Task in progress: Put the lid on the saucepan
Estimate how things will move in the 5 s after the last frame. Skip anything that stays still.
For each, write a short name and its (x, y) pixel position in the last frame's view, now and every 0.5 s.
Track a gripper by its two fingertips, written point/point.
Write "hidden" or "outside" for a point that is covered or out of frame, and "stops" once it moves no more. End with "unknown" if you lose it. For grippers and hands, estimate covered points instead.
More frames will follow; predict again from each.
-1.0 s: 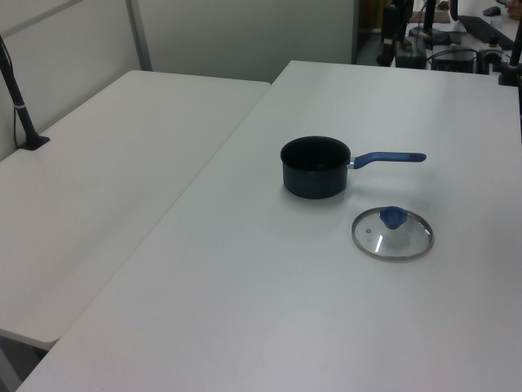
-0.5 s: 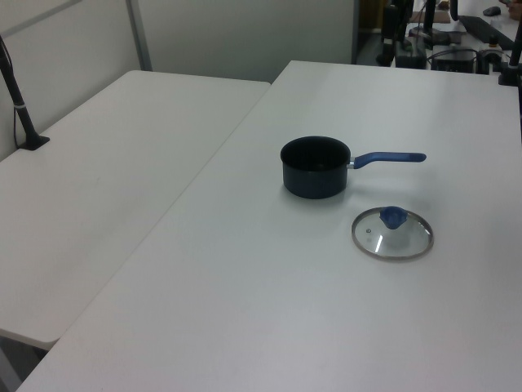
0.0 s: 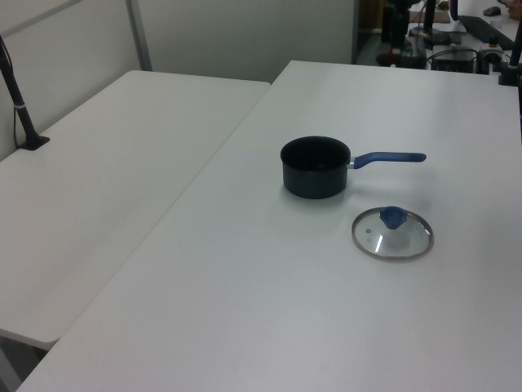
glass lid with blue knob: (392, 233) (392, 233) (392, 233) (392, 233) (392, 232) (381, 196) (367, 122) (337, 125) (318, 146) (316, 152) (316, 153)
gripper: (397, 51)/(394, 65) (406, 122)/(409, 141) (403, 172)/(407, 195) (398, 201)/(396, 225) (395, 214)/(393, 232) (389, 185)/(385, 202) (375, 91)/(371, 102) (339, 114)/(332, 125) (322, 135)/(313, 147) (322, 133)/(309, 150) (358, 64)/(341, 79)

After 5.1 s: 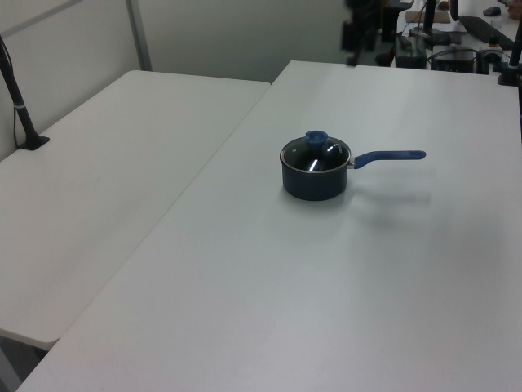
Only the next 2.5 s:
gripper: (366, 56)/(349, 70) (409, 44)/(394, 58) (405, 43)/(394, 57) stops

